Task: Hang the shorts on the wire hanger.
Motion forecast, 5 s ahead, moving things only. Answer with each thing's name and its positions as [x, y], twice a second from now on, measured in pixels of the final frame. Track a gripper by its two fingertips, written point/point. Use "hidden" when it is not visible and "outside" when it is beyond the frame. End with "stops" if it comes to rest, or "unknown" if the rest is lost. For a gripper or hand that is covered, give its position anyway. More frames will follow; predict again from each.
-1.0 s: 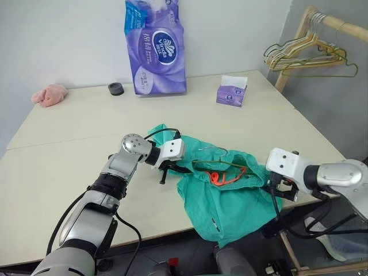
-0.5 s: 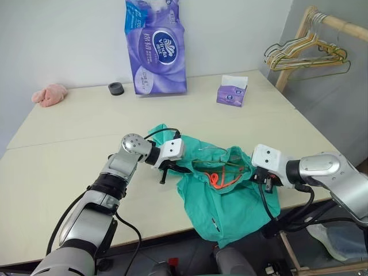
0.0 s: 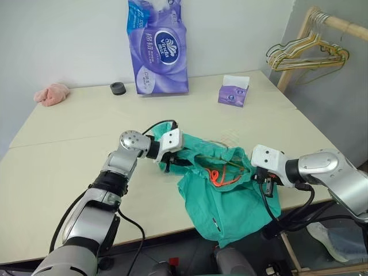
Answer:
green shorts: [223, 187] [222, 185] [218, 178] [220, 181] [237, 183] [265, 172] [299, 154] [328, 139] [336, 144] [338, 147] [338, 147]
olive green wire hanger: [219, 162] [227, 154] [228, 141] [231, 145] [253, 149] [303, 132] [332, 121] hidden hidden hidden hidden
left gripper: [193, 164]/[190, 150] [181, 152]/[177, 135] [182, 128]/[176, 111] [178, 139]/[174, 117] [161, 141]/[157, 119] [206, 142]/[203, 116] [247, 137]/[241, 108] [278, 123]/[264, 94] [299, 118]/[282, 86] [309, 121]/[291, 88] [305, 130]/[289, 96]
right gripper: [248, 178]/[250, 175] [256, 174]/[258, 171] [254, 167]/[255, 164] [260, 171]/[262, 168] [282, 173]/[283, 170] [311, 167]/[312, 164] [328, 163]/[329, 160] outside outside outside outside

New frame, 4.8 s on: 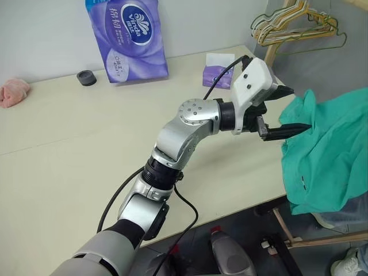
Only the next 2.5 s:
green shorts: [339, 147] [336, 147] [333, 147] [347, 167] [359, 192] [357, 195]
left gripper: [312, 126]/[294, 91] [295, 135]/[281, 103] [278, 145]/[267, 114] [198, 129]/[180, 116] [160, 126]/[136, 122] [157, 126]/[132, 123]
right gripper: outside outside [320, 68]/[343, 51] [258, 98]/[280, 91] [232, 123]/[250, 117] [234, 129]/[252, 124]

